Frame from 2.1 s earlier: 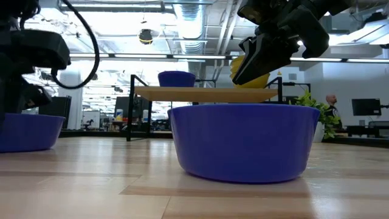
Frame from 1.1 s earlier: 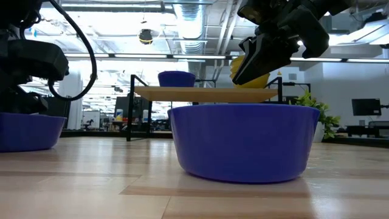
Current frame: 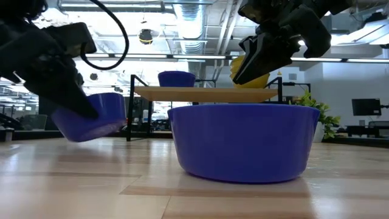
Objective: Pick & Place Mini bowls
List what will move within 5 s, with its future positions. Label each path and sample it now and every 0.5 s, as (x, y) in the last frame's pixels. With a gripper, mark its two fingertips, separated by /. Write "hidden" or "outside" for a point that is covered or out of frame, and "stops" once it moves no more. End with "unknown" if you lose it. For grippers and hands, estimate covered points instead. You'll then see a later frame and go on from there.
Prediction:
purple mini bowl: (90, 117) (135, 55) (172, 35) (175, 56) (176, 68) (175, 68) (176, 74) (176, 76) stops
robot's left gripper: (98, 114)/(98, 114) (146, 51)/(146, 51) (185, 30)/(185, 30) (187, 68)/(187, 68) (191, 61)/(191, 61) (186, 63)/(187, 63) (185, 63)/(188, 62) (190, 56)/(193, 54) (187, 33)/(187, 25) (184, 54)/(178, 46) (190, 63)/(181, 58)
robot's right gripper: (239, 82)/(236, 82) (238, 83)/(235, 83) (230, 74)/(228, 74) (233, 77)/(230, 77) (236, 80)/(233, 80) (236, 80)/(233, 80) (236, 80)/(233, 79) (238, 79)/(234, 79) (257, 67)/(250, 68) (270, 57)/(262, 58) (323, 85)/(312, 84)

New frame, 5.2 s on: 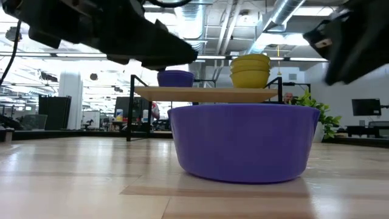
purple mini bowl: (243, 142) (243, 142) (231, 142) (199, 140) (166, 138) stops
robot's left gripper: (200, 54)/(193, 49) outside outside outside outside outside (174, 54)/(175, 50) (174, 57)/(173, 50) (175, 57)/(174, 49) (175, 57)/(174, 48) (181, 47)/(182, 38)
robot's right gripper: (340, 82)/(327, 83) outside/(388, 95) outside/(355, 136) (281, 128)/(266, 127) (200, 107)/(197, 106) (223, 40)/(219, 42) (324, 34)/(323, 34) (310, 43)/(310, 43) (336, 34)/(336, 34) (336, 34)/(335, 34) (350, 41)/(350, 41)

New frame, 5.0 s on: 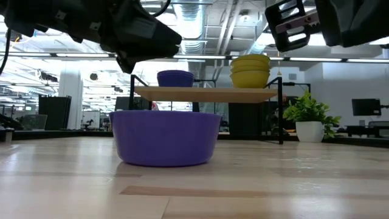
robot's left gripper: (181, 47)/(182, 38) (186, 28)/(186, 17) (183, 53)/(184, 45) (182, 55)/(183, 47) (182, 55)/(183, 47) (182, 55)/(183, 47) (181, 69)/(181, 62) (196, 75)/(196, 67) (194, 80)/(194, 73) (209, 93)/(211, 87) (177, 83)/(174, 76)
robot's right gripper: (350, 41)/(350, 41) (238, 31)/(238, 31) (234, 48)/(234, 48) (253, 62)/(253, 62) (247, 56)/(247, 56) (241, 47)/(241, 47) (252, 40)/(252, 40) (264, 38)/(264, 38) (247, 49)/(247, 49) (283, 51)/(283, 51) (388, 41)/(387, 42)

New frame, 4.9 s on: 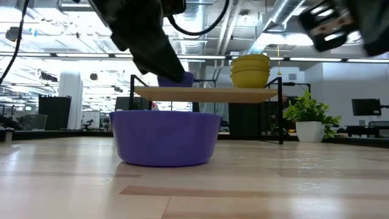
purple mini bowl: (166, 138) (165, 121) (166, 117) (169, 132) (172, 138) (174, 138) (175, 139) (176, 139) (176, 139) (168, 134) (159, 138)
robot's left gripper: (183, 80)/(182, 72) (175, 112)/(174, 110) (172, 135)/(170, 135) (180, 114)/(180, 111) (182, 108)/(181, 105) (172, 115)/(172, 114) (169, 117)/(170, 114) (170, 116)/(171, 114) (169, 118)/(172, 113) (155, 133)/(156, 129) (155, 131)/(154, 129)
robot's right gripper: (368, 52)/(368, 52) outside outside outside outside outside outside outside outside outside outside

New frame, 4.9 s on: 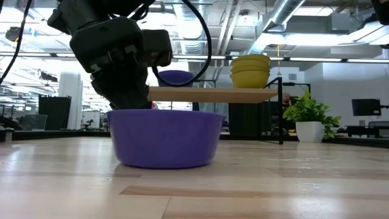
purple mini bowl: (165, 138) (133, 137) (159, 46) (168, 42) (177, 38) (179, 45) (177, 59) (176, 72) stops
robot's left gripper: (155, 132)/(154, 129) (161, 122)/(161, 121) (177, 70)/(177, 70) (189, 35)/(189, 35) (183, 36)/(183, 36) (166, 49)/(166, 49) (166, 69)/(166, 69) (166, 70)/(167, 69) (166, 70)/(170, 68) (166, 61)/(169, 60) (168, 67)/(169, 66)
robot's right gripper: outside outside outside (285, 42)/(285, 42) (285, 16)/(285, 16) (276, 30)/(276, 30) (286, 20)/(286, 20) (287, 20)/(287, 20) stops

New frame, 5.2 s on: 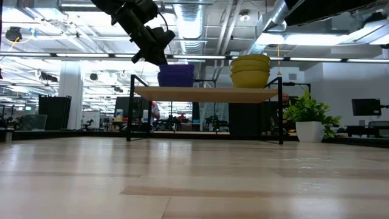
robot's left gripper: (168, 67)/(168, 67) (167, 68)/(167, 68) (166, 69)/(169, 67) (168, 59)/(171, 58) (172, 59)/(174, 56) (165, 37)/(164, 32) (165, 35)/(165, 30) (165, 34)/(165, 29) (165, 33)/(165, 28) (125, 15)/(119, 7) (103, 20)/(95, 12)
robot's right gripper: (289, 23)/(289, 23) (289, 23)/(289, 23) (289, 23)/(289, 23) (290, 24)/(290, 24) outside outside outside outside (328, 7)/(328, 7) (339, 27)/(339, 27) (340, 36)/(340, 36)

